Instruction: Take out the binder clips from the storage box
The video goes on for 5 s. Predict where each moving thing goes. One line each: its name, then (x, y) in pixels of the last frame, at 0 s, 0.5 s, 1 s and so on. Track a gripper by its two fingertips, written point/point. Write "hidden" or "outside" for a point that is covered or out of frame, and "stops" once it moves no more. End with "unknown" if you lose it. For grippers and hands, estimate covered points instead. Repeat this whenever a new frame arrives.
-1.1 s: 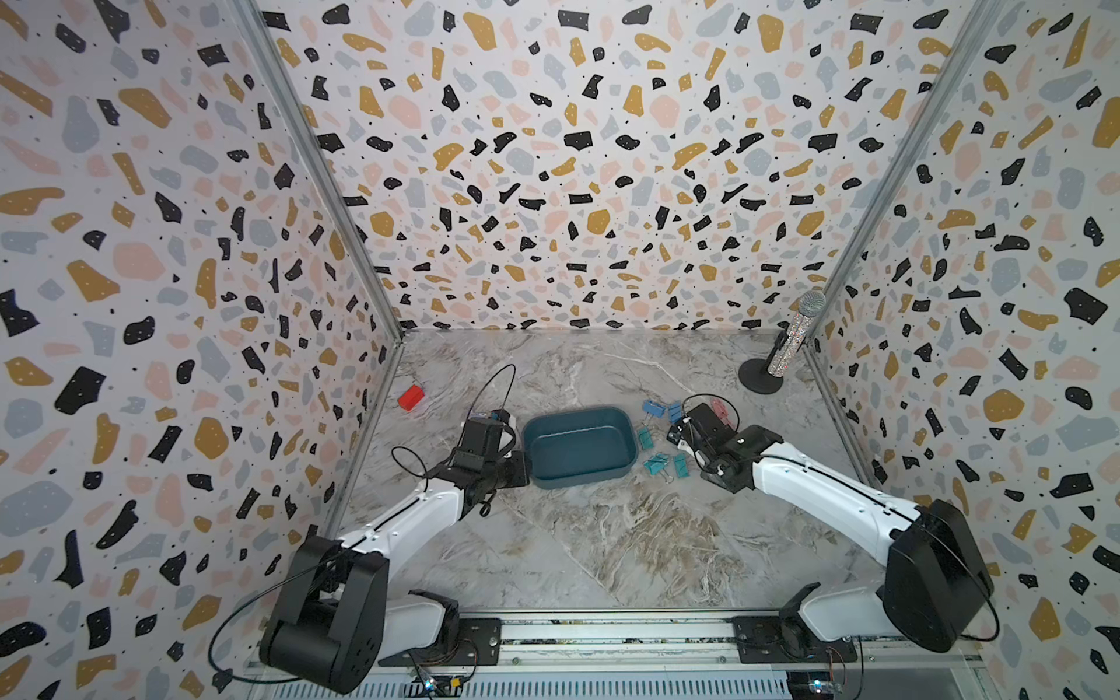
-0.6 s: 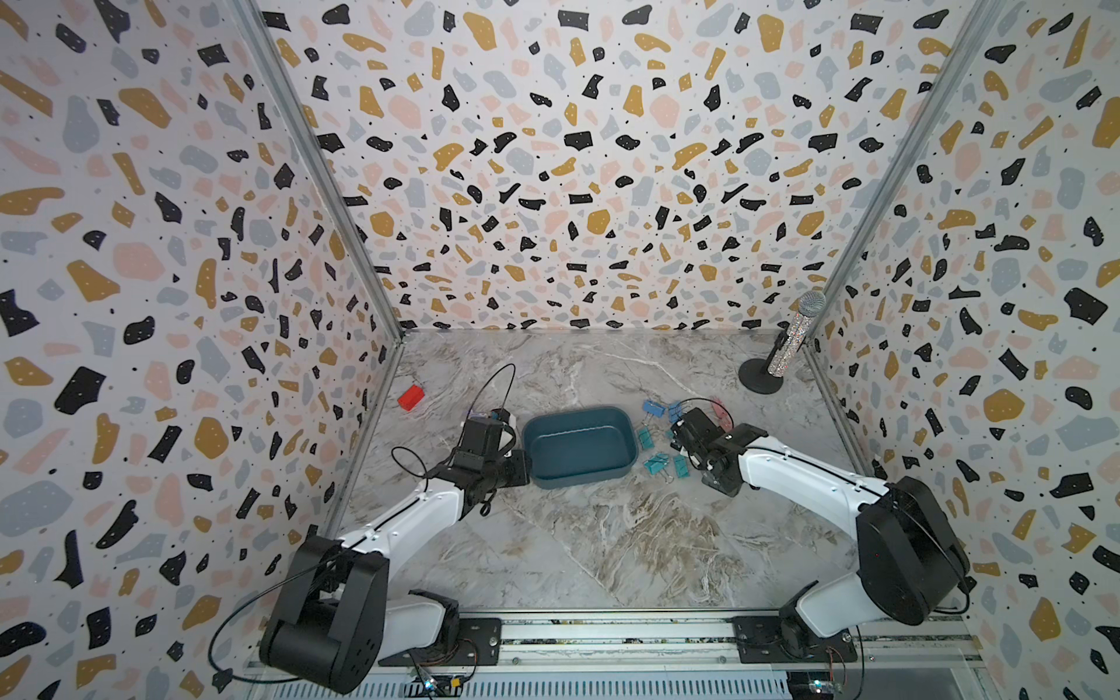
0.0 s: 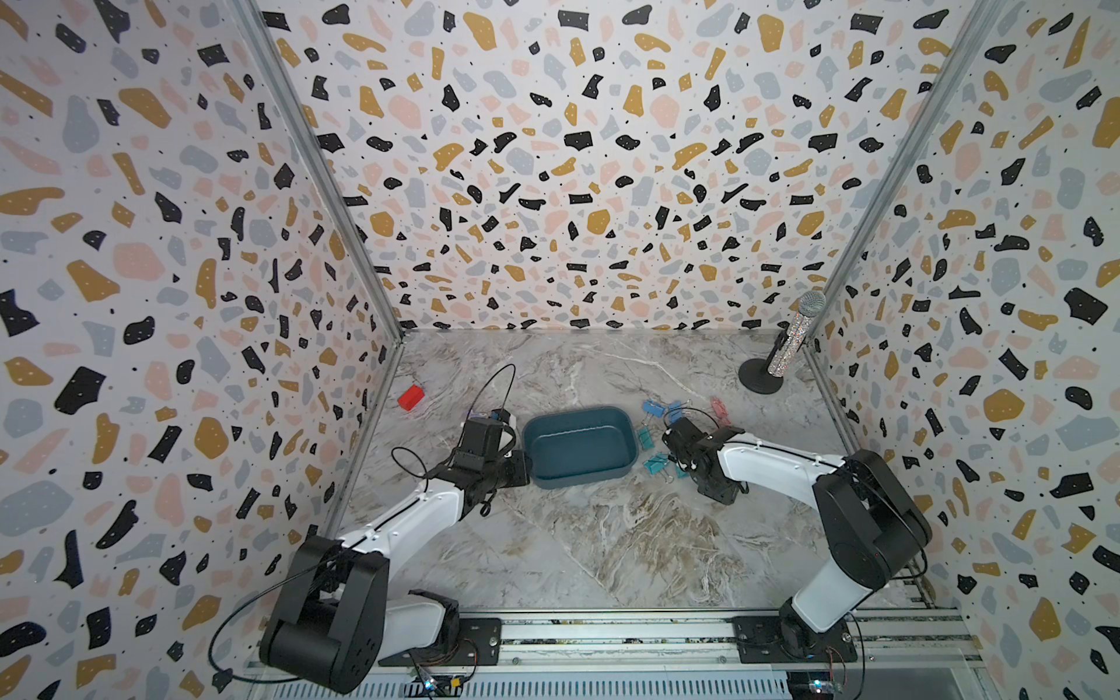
robot's left gripper: (524, 464)/(532, 464) (524, 464)/(532, 464) (524, 464)/(532, 464) (524, 465)/(532, 464) (524, 465)/(532, 464) (523, 463)/(532, 462) (515, 457)/(524, 456) (501, 454)/(513, 452) (487, 448)/(499, 446) (442, 444)/(478, 433) (412, 452)/(462, 436)
robot's right gripper: (735, 477)/(736, 476) (734, 479)/(734, 477) (733, 480)/(734, 476) (730, 486)/(733, 477) (726, 483)/(733, 469) (718, 449)/(732, 429) (716, 442)/(735, 421) (707, 444)/(729, 424) (697, 441)/(723, 424) (718, 430)/(750, 419) (736, 444)/(785, 439)

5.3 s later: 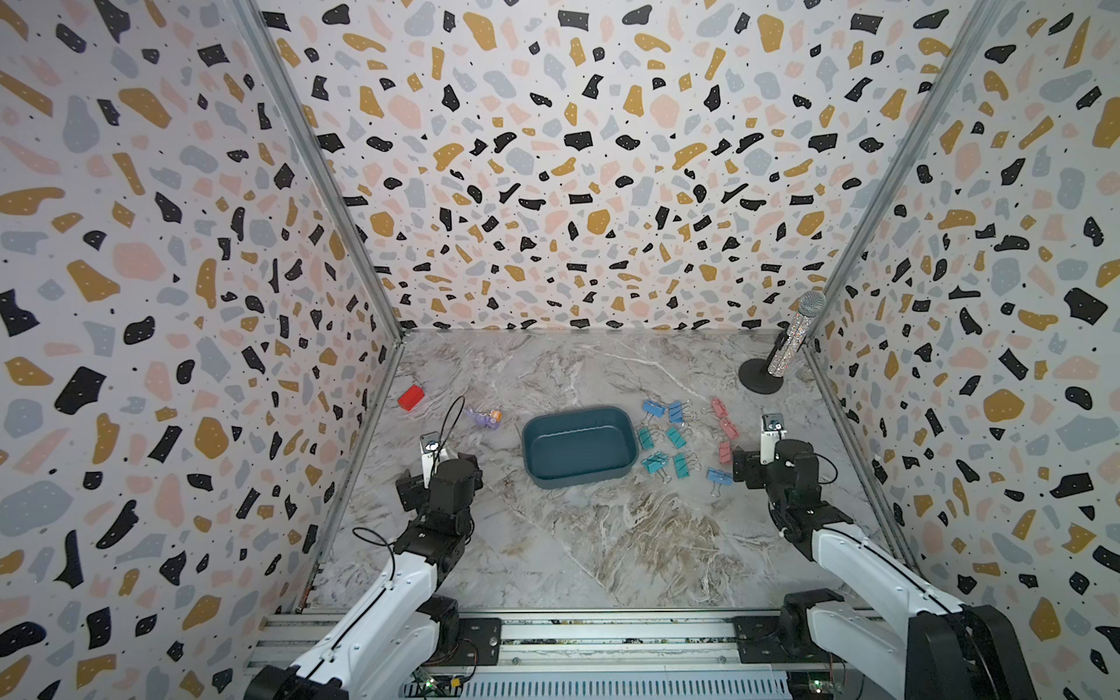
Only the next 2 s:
robot's left gripper: (409, 472)/(457, 456) (416, 463)/(461, 450) (440, 446)/(484, 441) stops

